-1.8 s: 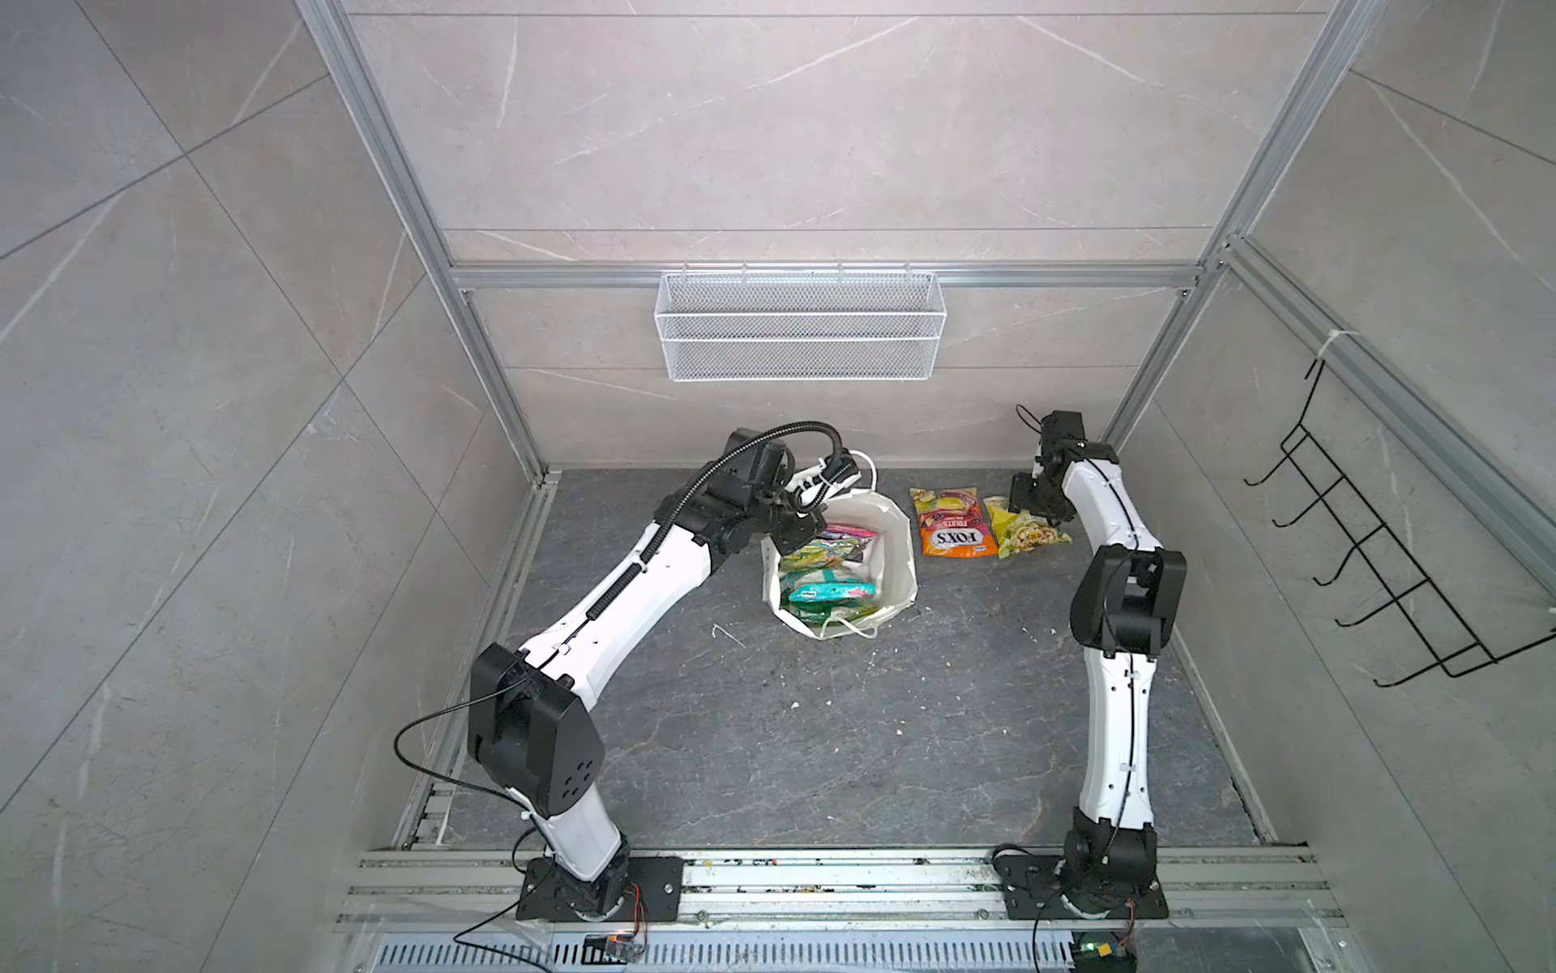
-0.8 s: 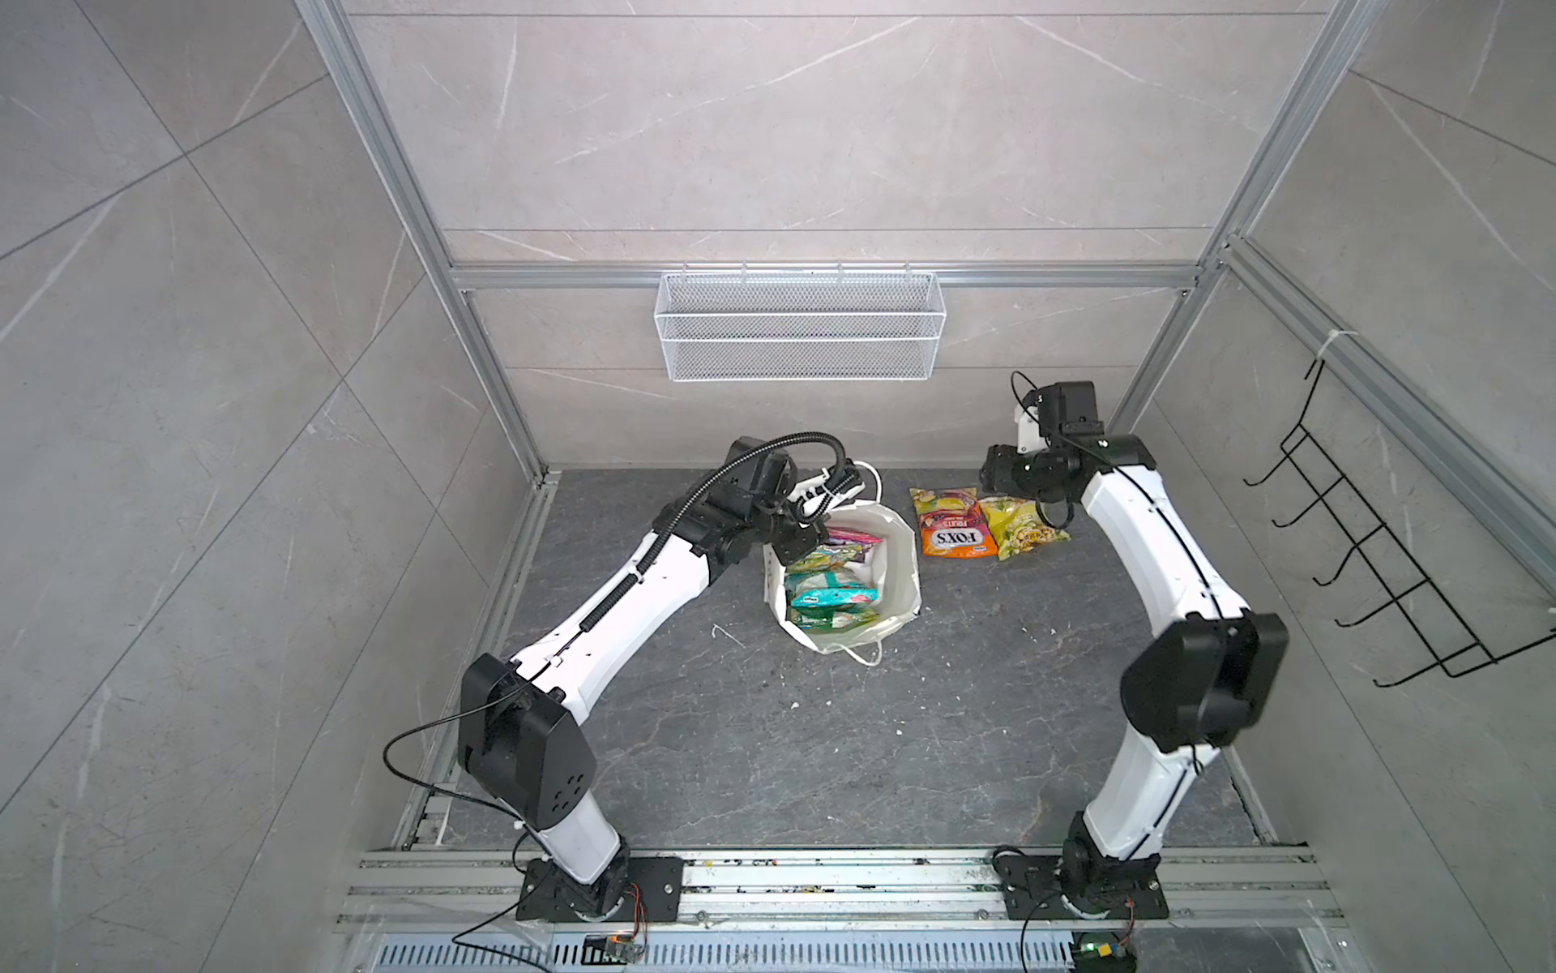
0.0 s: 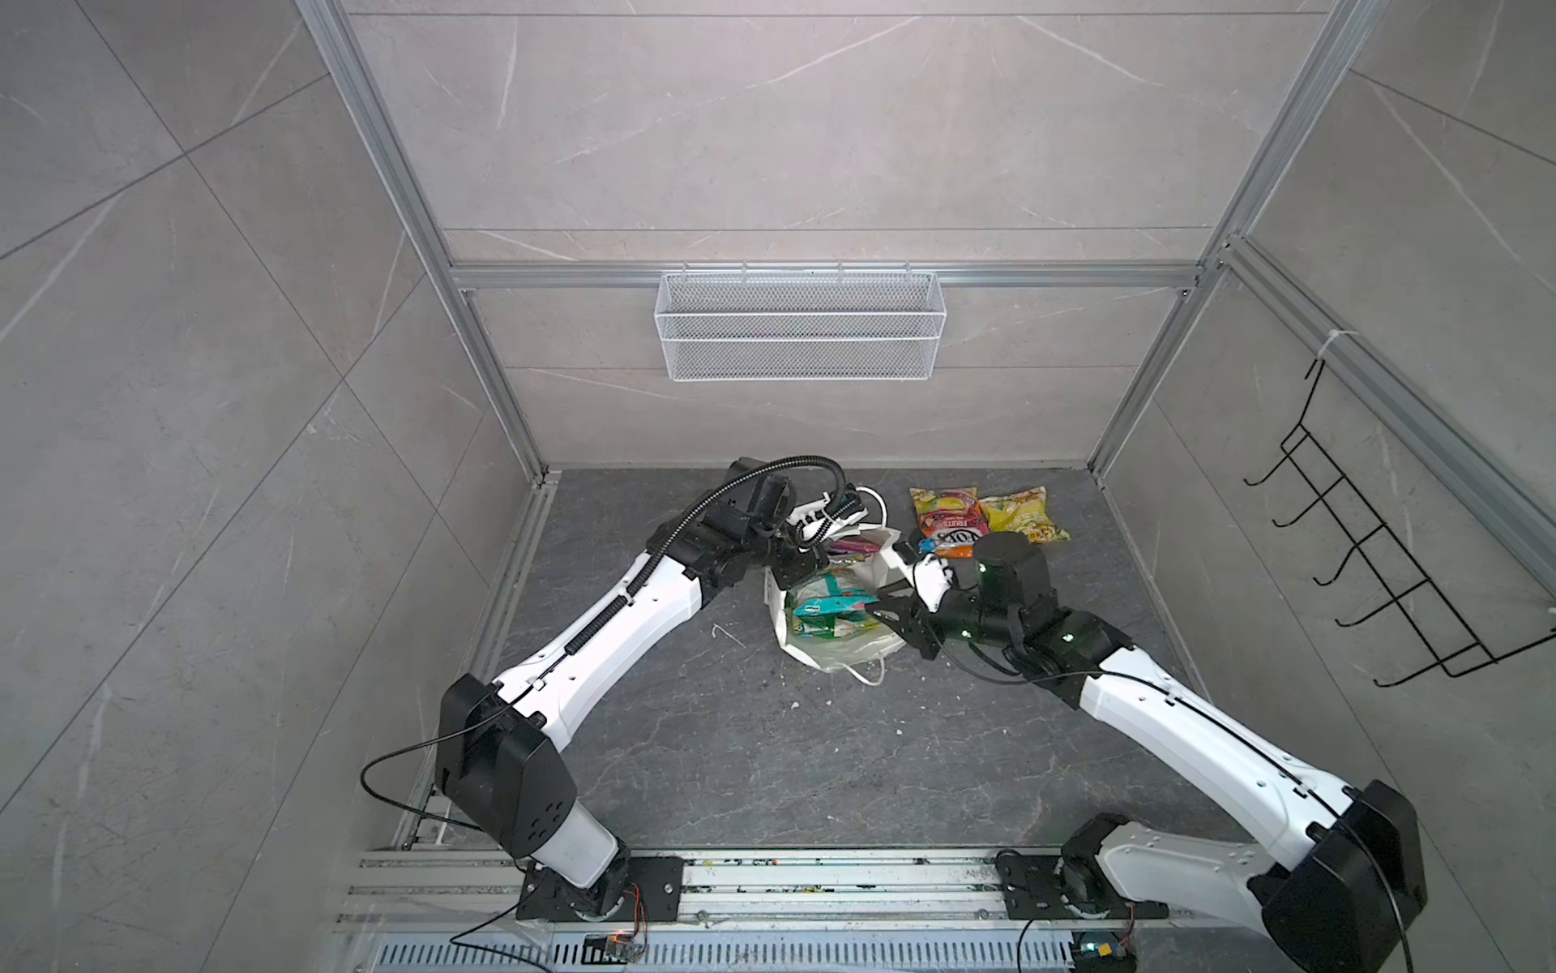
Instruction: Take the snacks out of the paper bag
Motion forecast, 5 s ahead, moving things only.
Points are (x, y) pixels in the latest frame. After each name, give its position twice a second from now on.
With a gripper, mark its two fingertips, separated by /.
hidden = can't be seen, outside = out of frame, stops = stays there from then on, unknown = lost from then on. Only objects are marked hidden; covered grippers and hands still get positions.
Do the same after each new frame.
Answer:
purple candy packet: (844, 557) (846, 564) (846, 567) (846, 569) hidden hidden hidden (846, 577) stops
robot's right gripper: (866, 608)/(875, 595) (834, 624)/(846, 602) (826, 622)/(841, 592) (827, 631)/(842, 594) (827, 617)/(838, 593) (827, 603)/(831, 593) (829, 598)/(829, 598) (836, 600)/(836, 600) (839, 608)/(839, 607) (839, 607)/(839, 607) (851, 590)/(851, 590)

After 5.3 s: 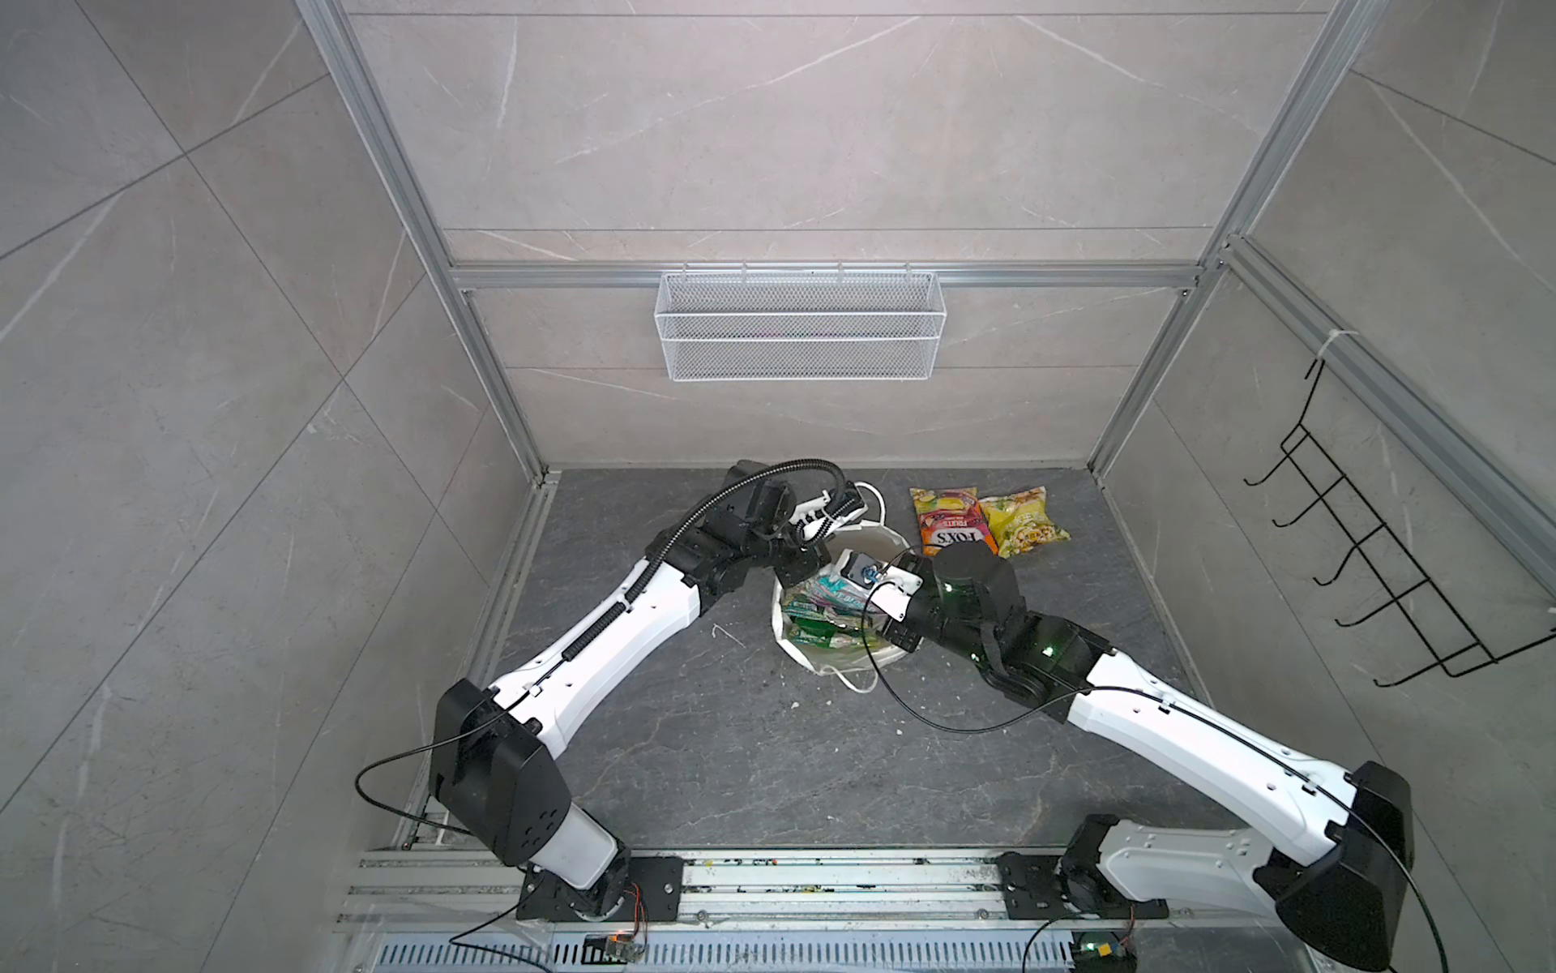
teal candy packet: (836, 594) (853, 577) (872, 564) (908, 538) (958, 514) (989, 517) (987, 552) (977, 591) stops
robot's right gripper: (858, 578)/(858, 578) (880, 563)/(880, 563) (913, 546)/(913, 546) (938, 528)/(938, 527) (997, 484)/(997, 484) (1030, 512)/(1030, 512) (1005, 539)/(1006, 539) (988, 577)/(988, 577) (1000, 588)/(1001, 589) (975, 583)/(976, 583) (1002, 587)/(1002, 587)

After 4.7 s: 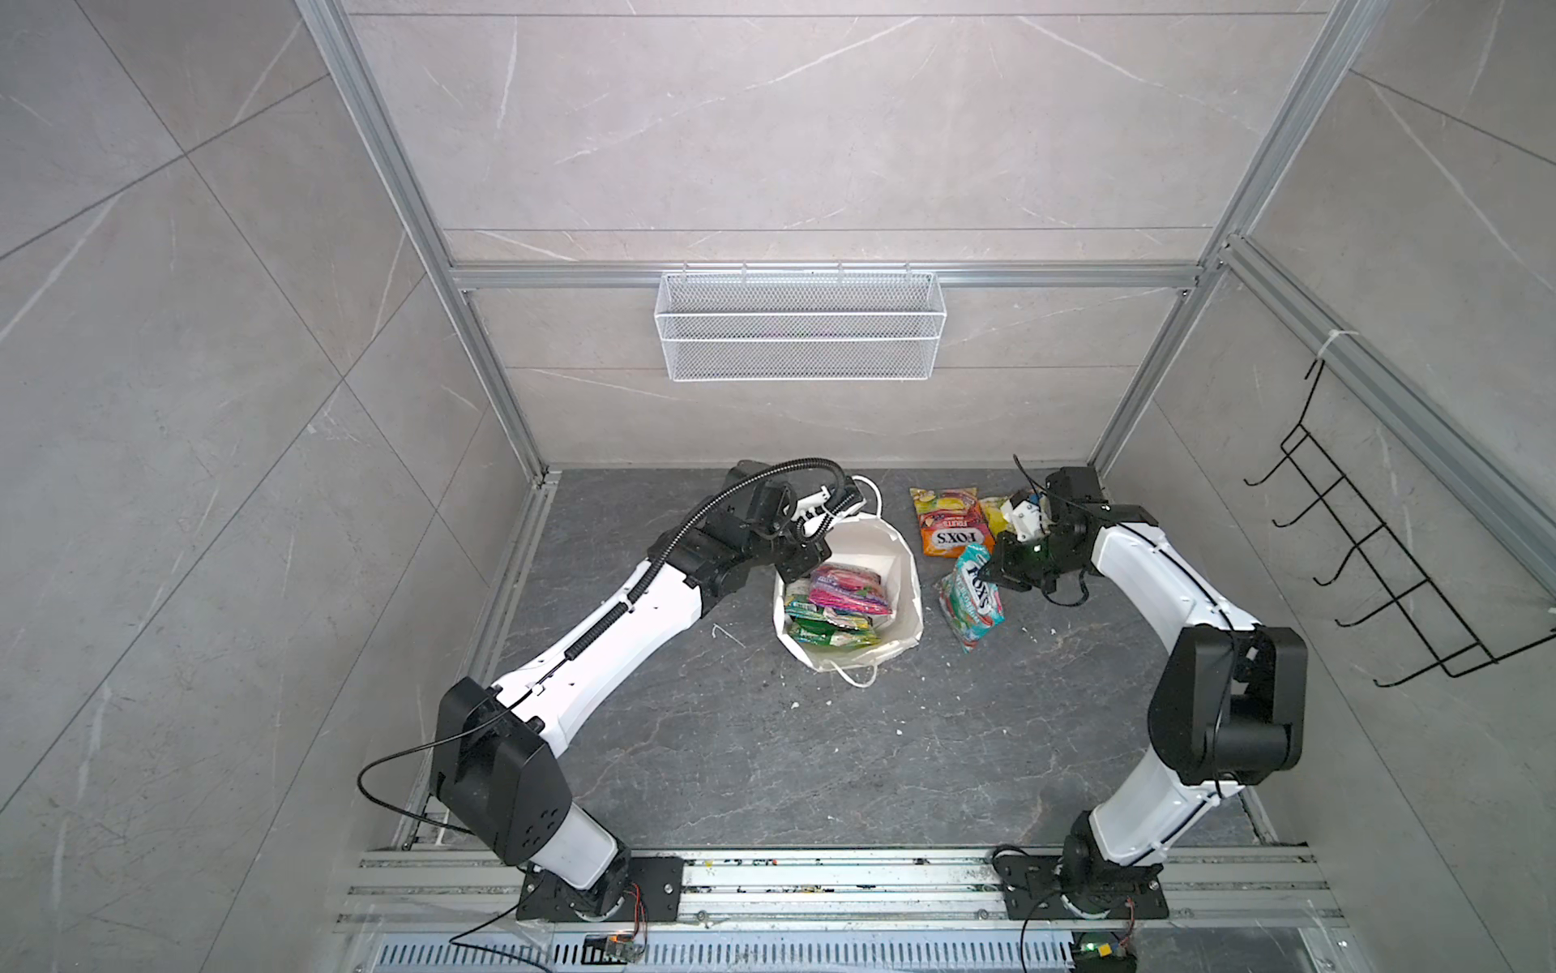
teal candy packet: (970, 596) (989, 606) (999, 602) (1000, 606) (1001, 607) (1005, 605) (1026, 594) (1043, 585) stops
robot's right gripper: (981, 577)/(981, 578) (1016, 589)/(1016, 589) (1028, 582)/(1042, 582) (987, 569)/(1034, 574) (967, 606)/(1017, 610) (969, 609)/(1012, 613) (998, 602)/(1039, 601) (1009, 590)/(1049, 586) (1006, 575)/(1048, 572) (933, 539)/(937, 537) (850, 630)/(851, 628)

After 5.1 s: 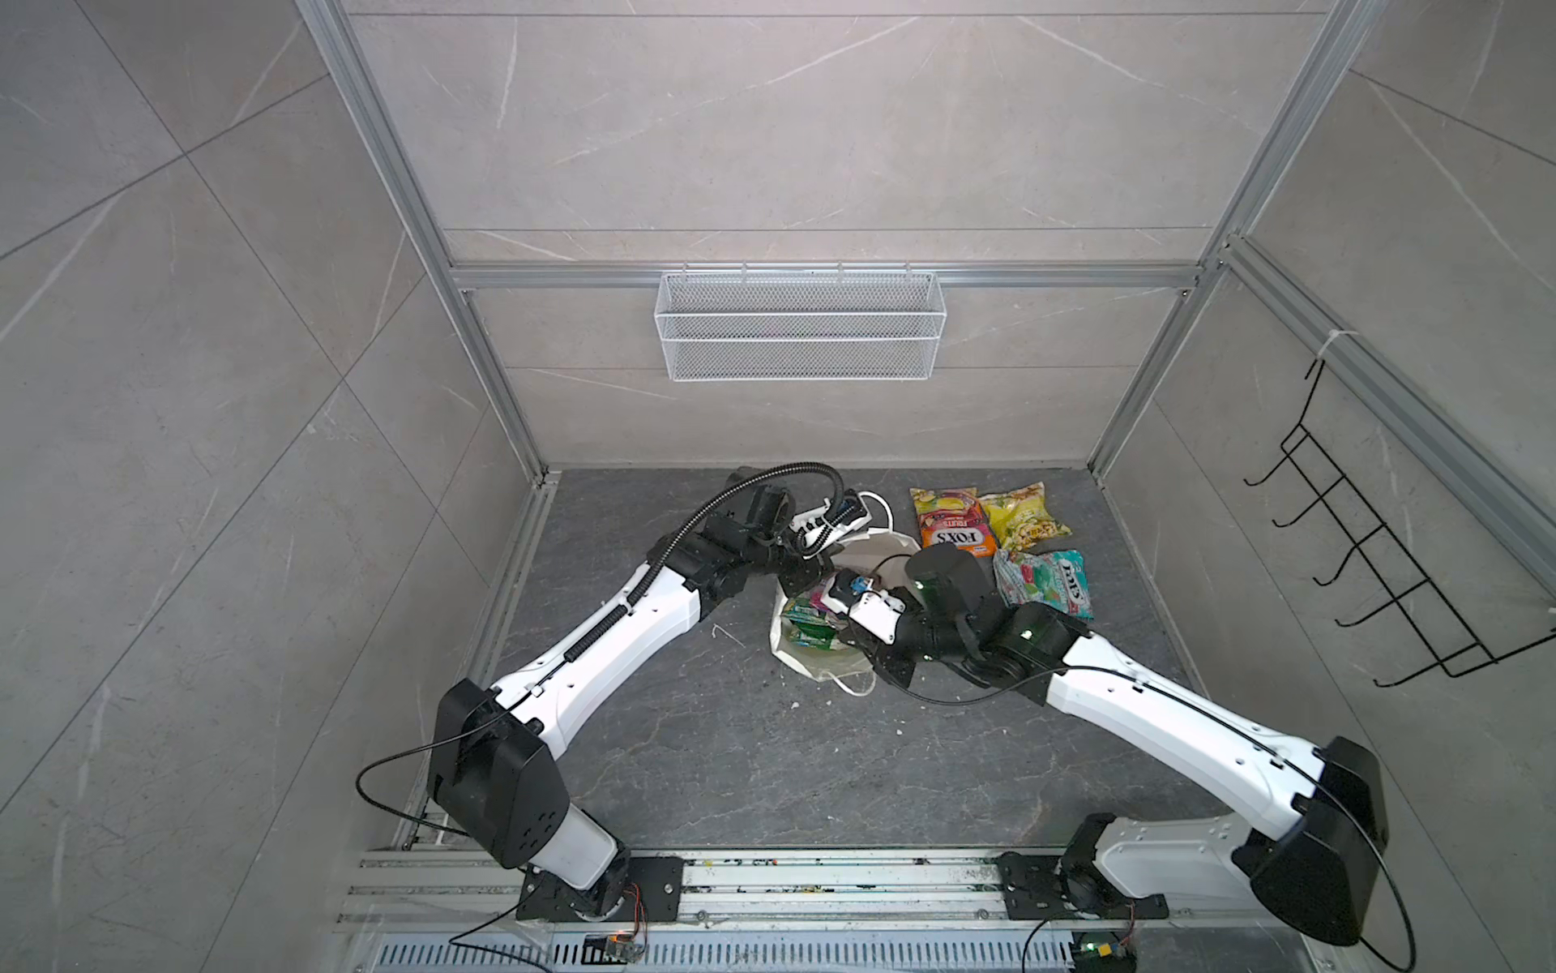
robot's right gripper: (841, 638)/(842, 635) (834, 653)/(843, 625) (834, 633)/(848, 602) (841, 623)/(856, 596) (848, 603)/(852, 597) (853, 602)/(853, 602) (849, 615)/(850, 615) (842, 627)/(847, 616) (834, 635)/(858, 595) (843, 602)/(847, 597) (844, 606)/(844, 606)

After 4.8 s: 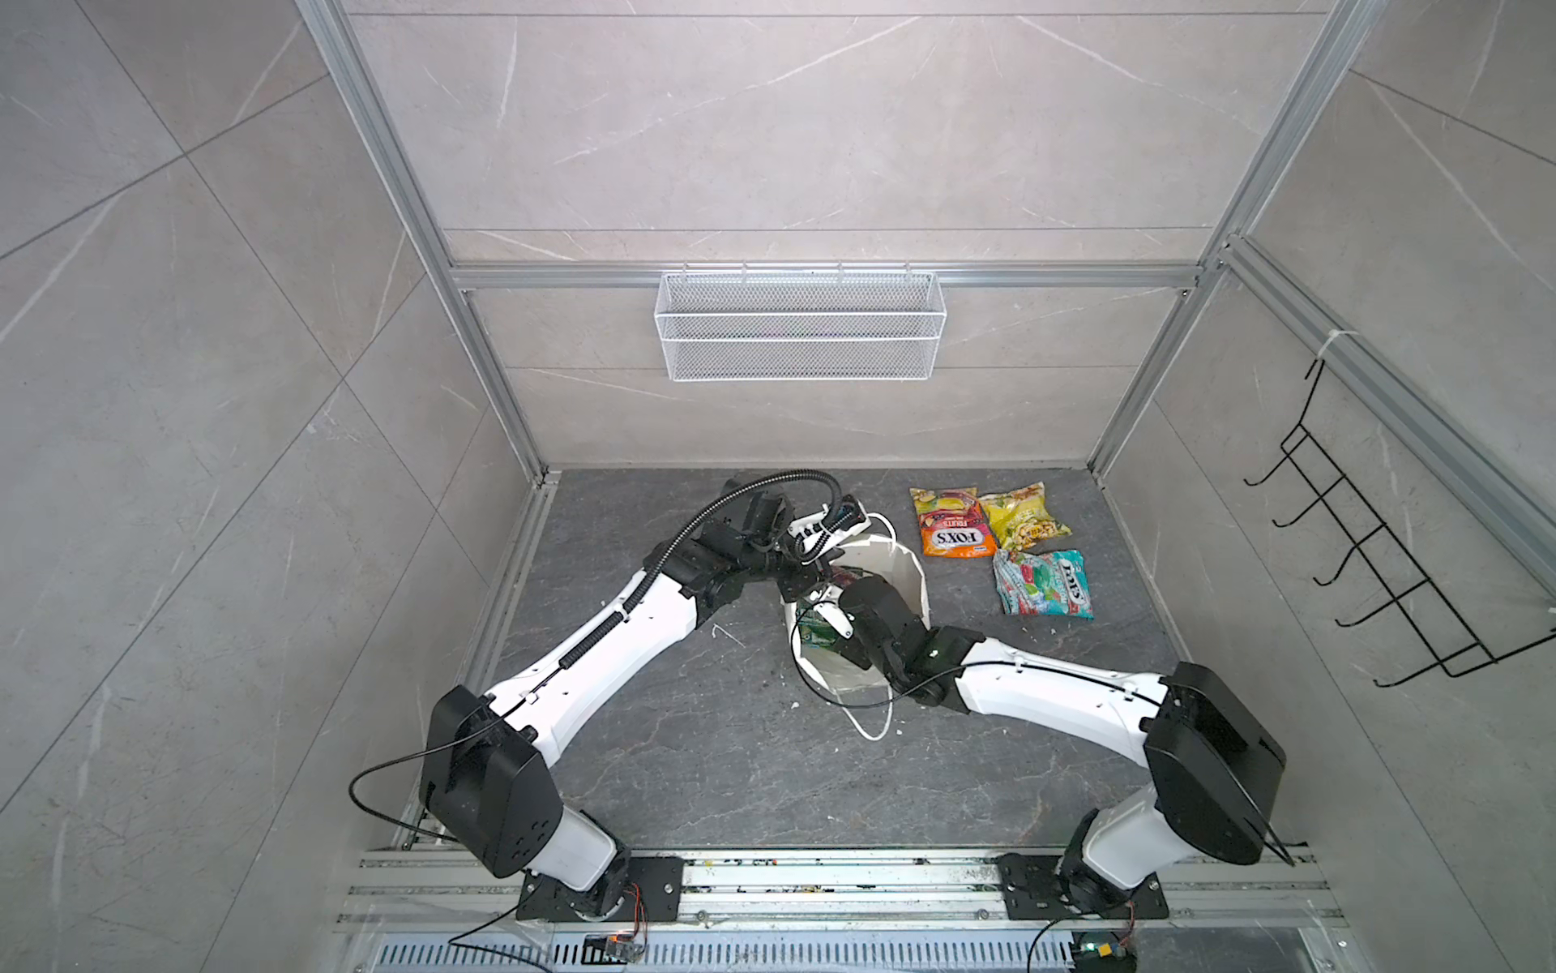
white paper bag: (858, 615) (857, 612) (856, 610) (857, 607) (858, 603) (857, 597) (853, 588) (849, 574) (823, 569) (804, 566) (802, 563)
purple candy packet: (851, 603) (845, 611) (840, 616) (840, 618) (853, 610) (884, 590) (917, 566) (957, 528) (951, 537) (942, 554) (940, 571)
robot's left gripper: (839, 551)/(839, 553) (838, 551)/(839, 553) (837, 551)/(838, 553) (835, 548)/(836, 550) (833, 545)/(834, 547) (827, 535)/(829, 537) (821, 527)/(822, 529) (797, 520)/(798, 522) (764, 509)/(765, 510) (767, 522)/(768, 524) (773, 532)/(774, 533)
robot's right gripper: (844, 604)/(845, 603) (847, 622)/(847, 621) (853, 626)/(853, 626) (856, 618)/(856, 617) (879, 593)/(880, 593) (905, 577)/(906, 577) (954, 555)/(955, 555) (986, 519)/(987, 518) (987, 511)/(987, 511) (958, 532)/(958, 532) (947, 552)/(948, 552)

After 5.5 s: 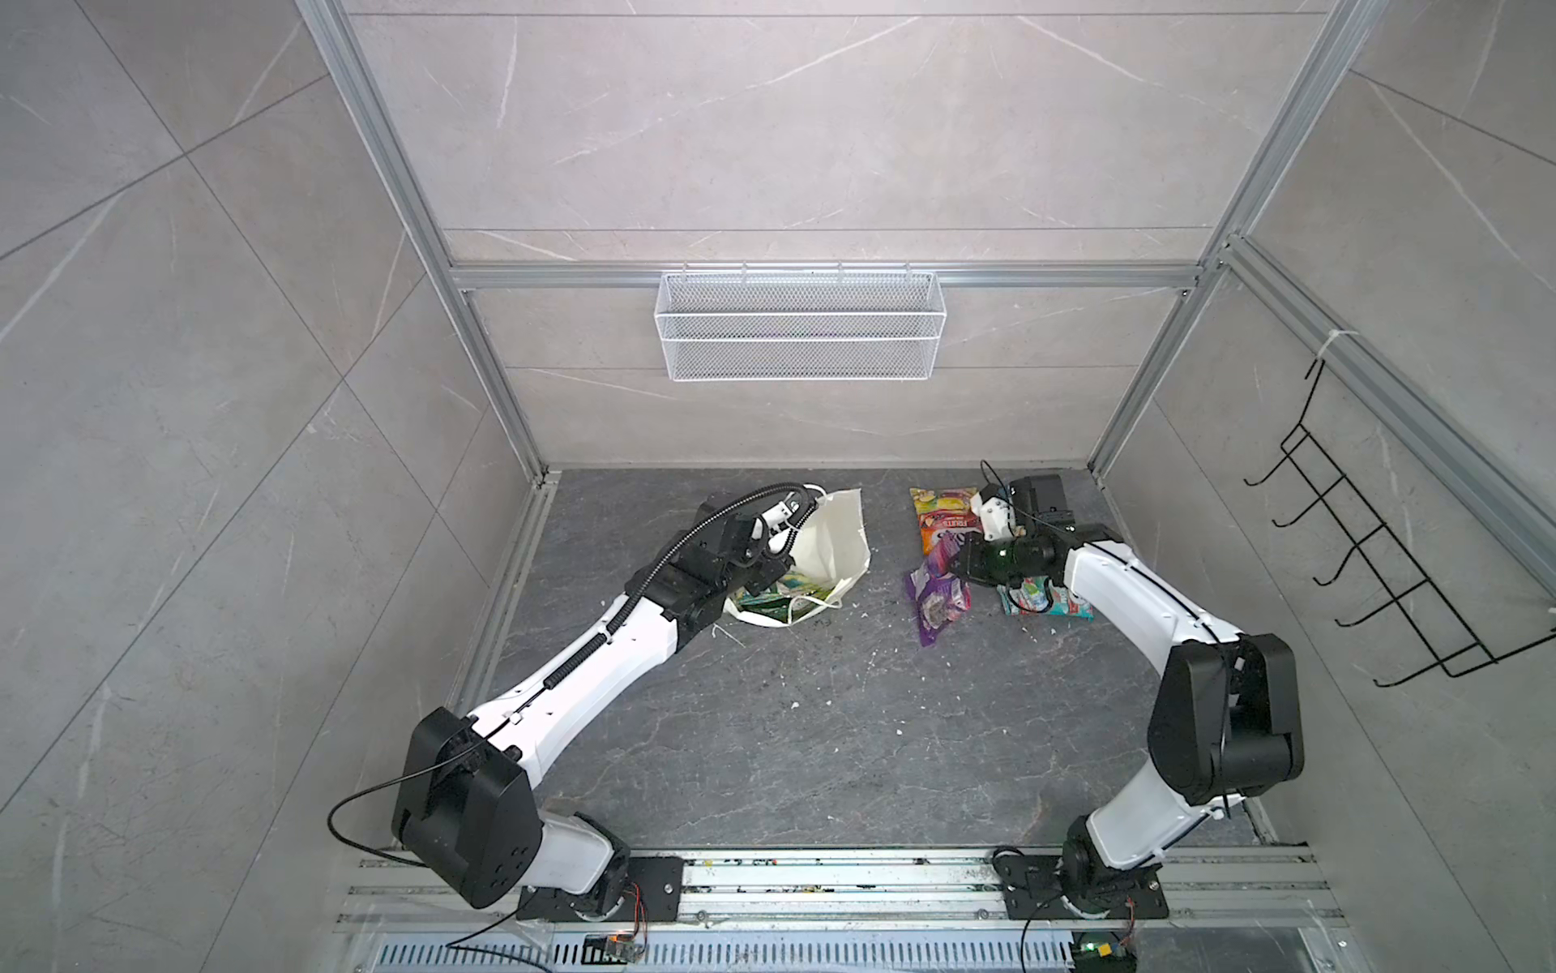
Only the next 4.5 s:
robot's right gripper: (949, 567)/(949, 567) (962, 568)/(962, 568) (967, 573)/(967, 573) (966, 569)/(980, 571) (969, 553)/(1001, 556) (935, 597)/(984, 600) (932, 599)/(969, 602) (934, 592)/(969, 592) (935, 592)/(974, 590) (929, 551)/(965, 548)

